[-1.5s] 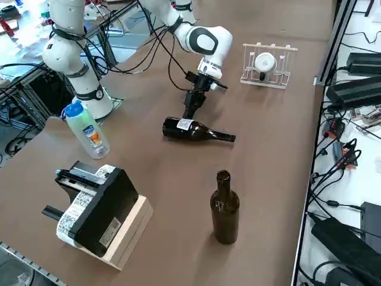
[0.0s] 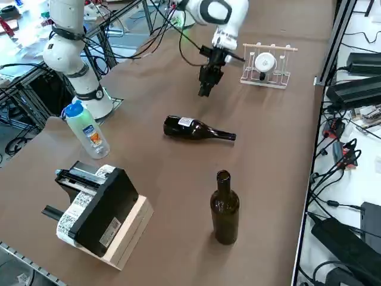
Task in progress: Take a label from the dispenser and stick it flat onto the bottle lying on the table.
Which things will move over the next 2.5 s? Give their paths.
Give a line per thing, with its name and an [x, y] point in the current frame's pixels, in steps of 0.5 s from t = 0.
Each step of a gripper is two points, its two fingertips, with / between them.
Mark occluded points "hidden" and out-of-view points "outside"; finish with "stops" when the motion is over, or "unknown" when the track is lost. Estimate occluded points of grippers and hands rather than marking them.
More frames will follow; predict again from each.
gripper: [201, 98]/[204, 98] [208, 78]/[212, 78] [204, 64]/[212, 60] [192, 51]/[202, 42] [179, 24]/[192, 12] [164, 14]/[178, 2]

